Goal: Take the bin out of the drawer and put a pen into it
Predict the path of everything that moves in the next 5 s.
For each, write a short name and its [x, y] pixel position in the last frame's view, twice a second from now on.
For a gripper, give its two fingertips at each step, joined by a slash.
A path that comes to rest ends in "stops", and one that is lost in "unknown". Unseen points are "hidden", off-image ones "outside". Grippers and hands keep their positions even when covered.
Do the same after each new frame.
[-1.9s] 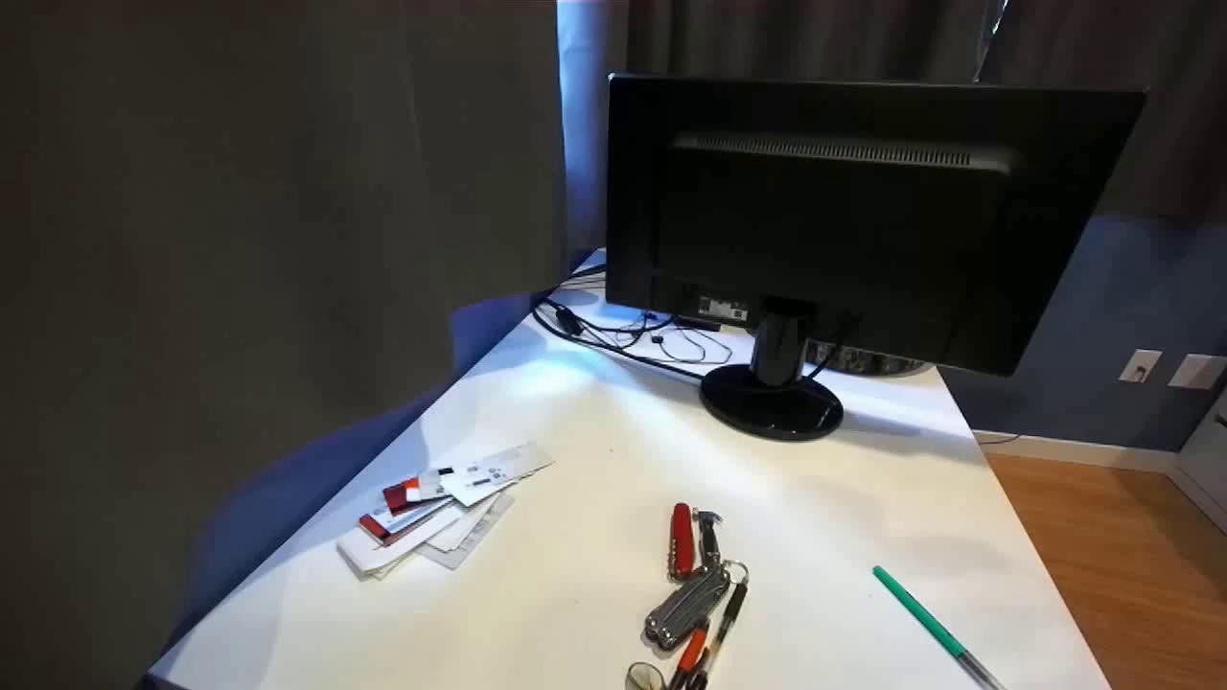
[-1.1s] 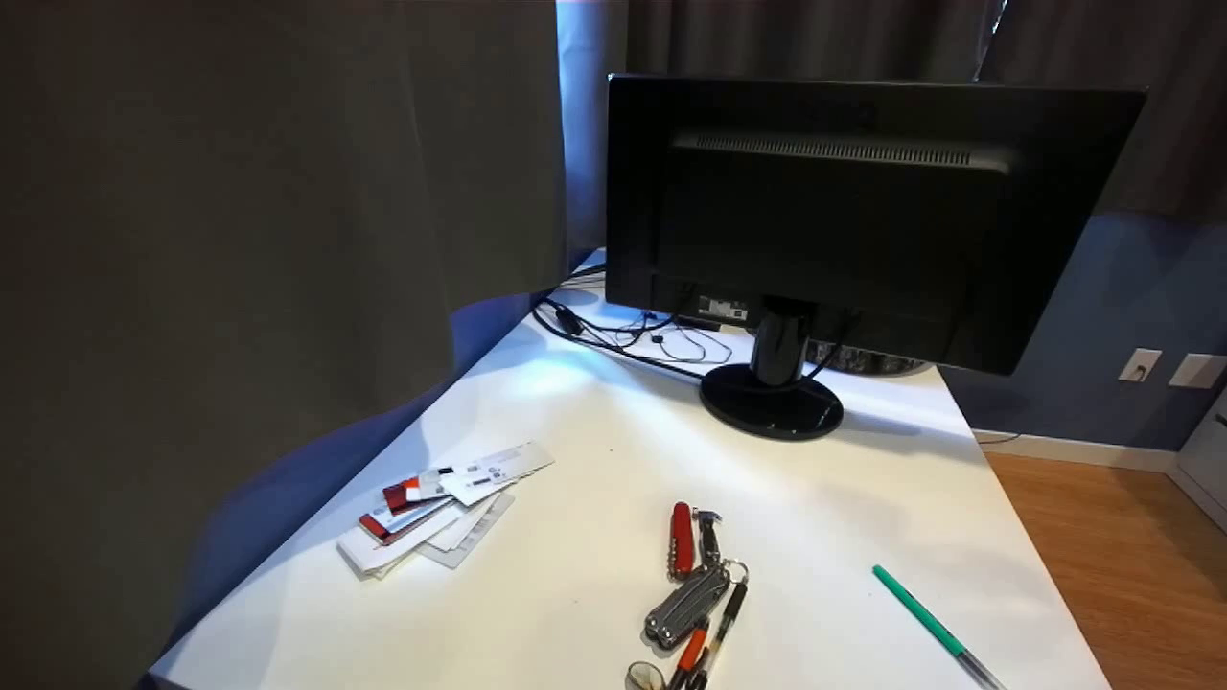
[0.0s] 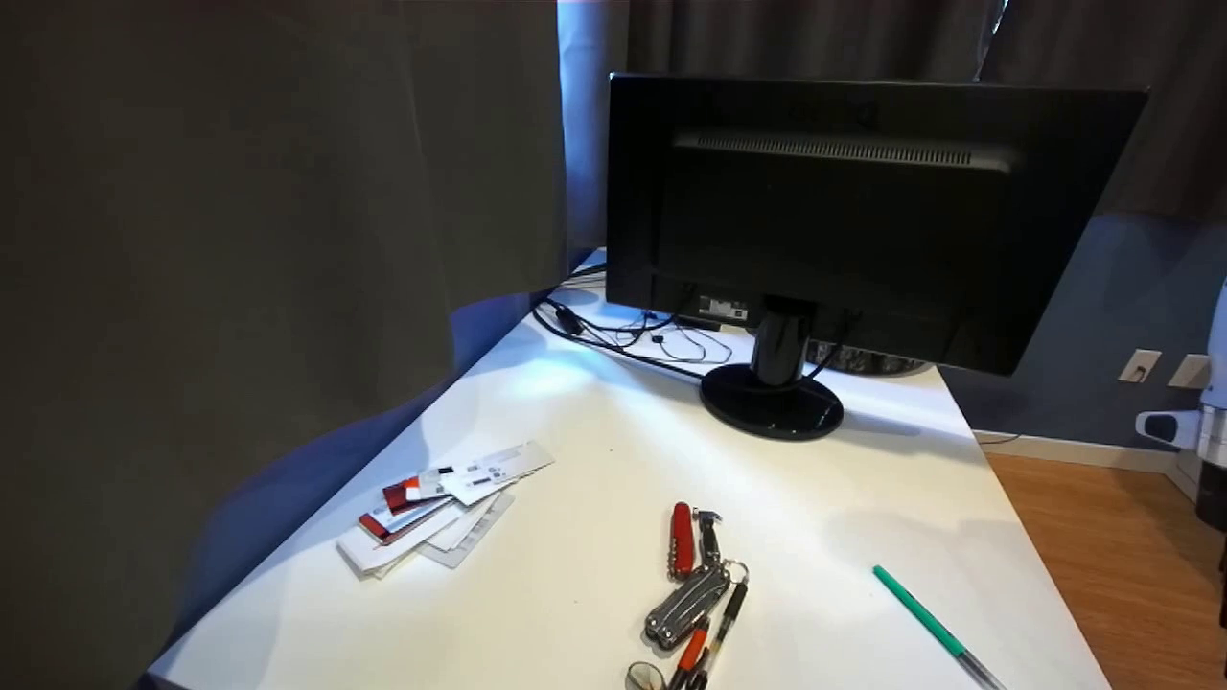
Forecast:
gripper: outside outside [1167, 672]/outside outside outside outside outside outside outside outside [1169, 647]/[1170, 650]

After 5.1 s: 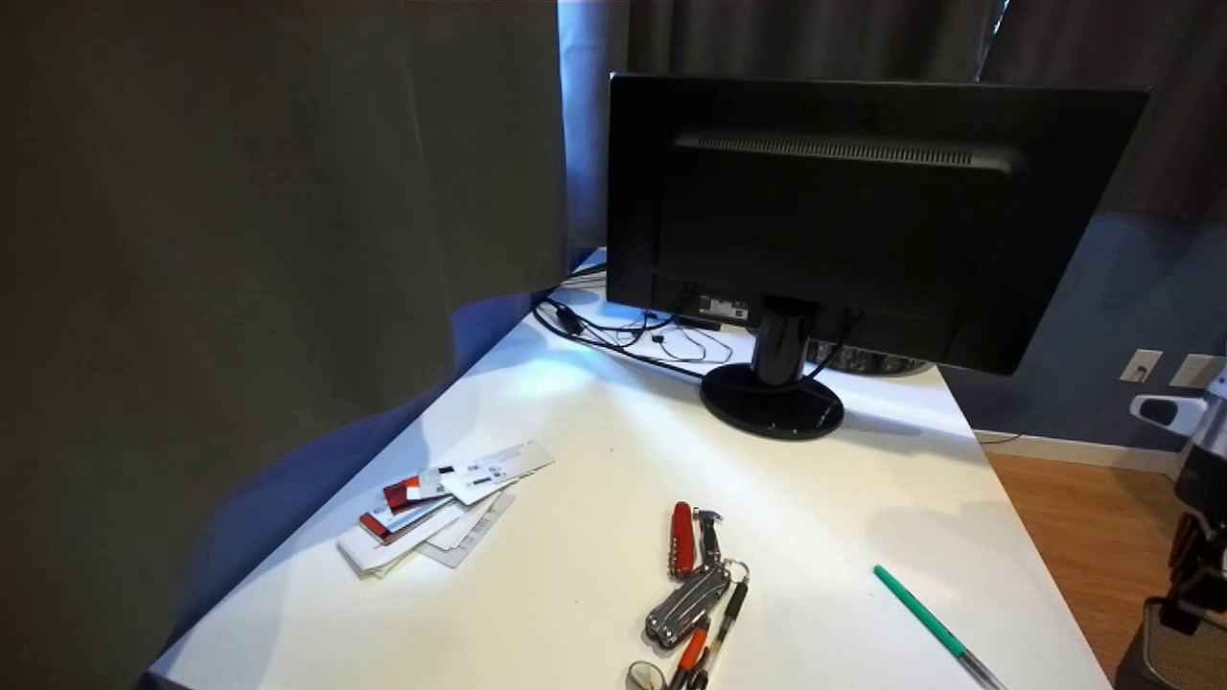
metal mesh bin: [1179, 665] [1184, 620] [1195, 578] [1150, 525] [1085, 478] [1032, 495] [993, 501] [982, 506] stops
gripper: [1173, 624]/[1174, 627] [1200, 564]/[1200, 566] outside [1169, 462]/[1167, 463] [1096, 431]/[1094, 431] [1052, 449]/[1049, 450] [1011, 462]/[1007, 462] [999, 442]/[974, 446] [983, 401]/[943, 417] [982, 463]/[955, 503] [977, 484]/[954, 531]

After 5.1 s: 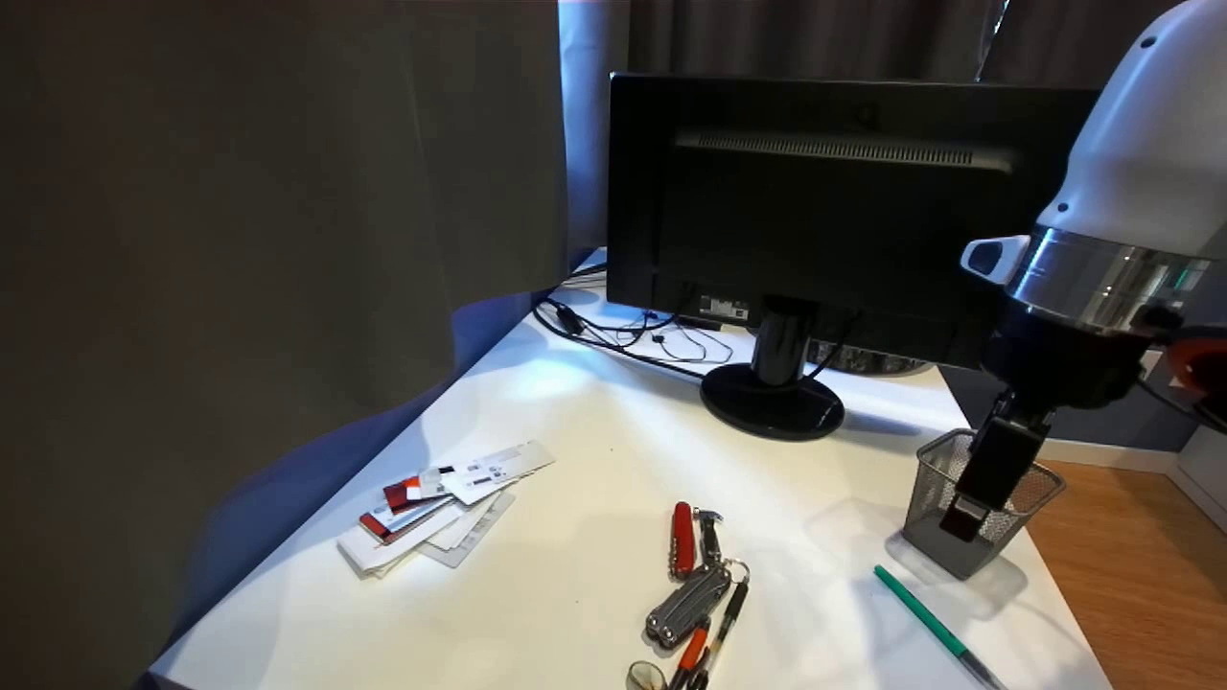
green pen: [943, 633] [943, 633] [943, 633] [943, 633] [943, 633] [939, 636] [932, 641] [942, 620] [959, 542] [975, 458] [976, 418]
gripper: [977, 484]/[954, 531] [966, 560]/[967, 628] [936, 574]/[917, 632] [915, 572]/[883, 623] [903, 580]/[870, 626] [901, 581]/[866, 625] [886, 597]/[871, 616] [888, 582]/[884, 588] [900, 497]/[897, 502] [922, 413]/[919, 417] [935, 376]/[933, 379]

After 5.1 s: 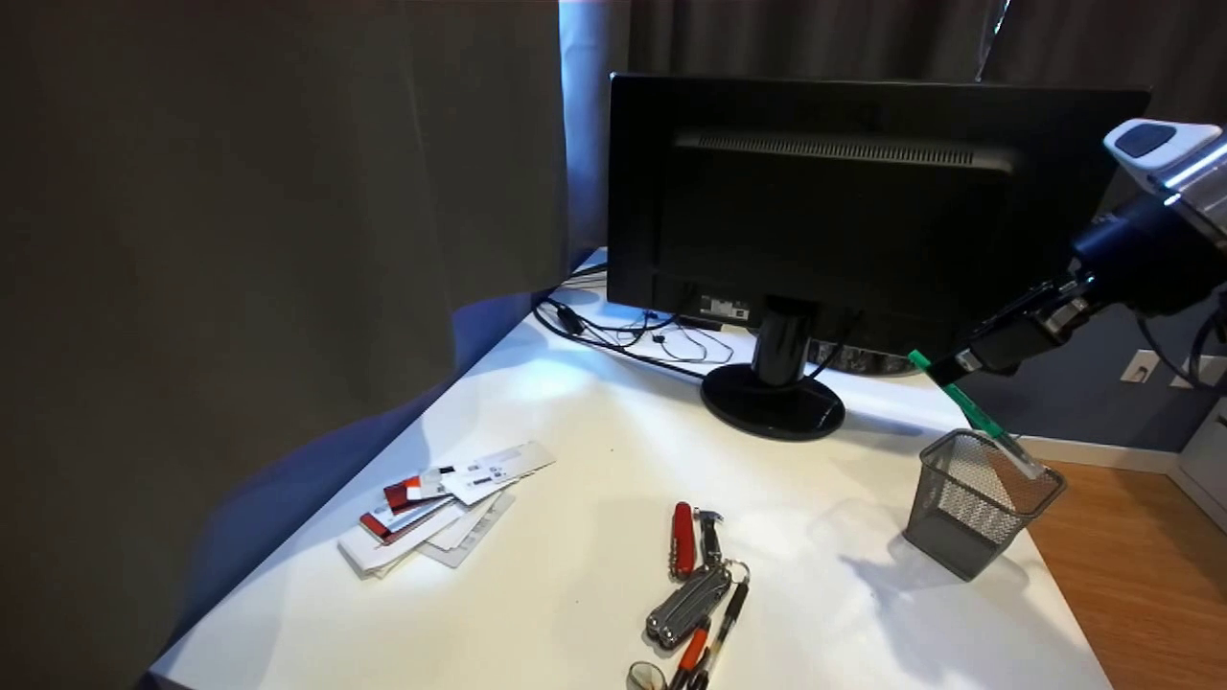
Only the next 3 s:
green pen: [976, 414] [979, 425] [976, 452] [955, 493] stops
gripper: [935, 375]/[933, 378] [947, 386]/[946, 390] [948, 418]/[948, 423] [948, 414]/[946, 438] [976, 355]/[966, 395] [1039, 316]/[1020, 350] [1108, 314]/[1082, 346]

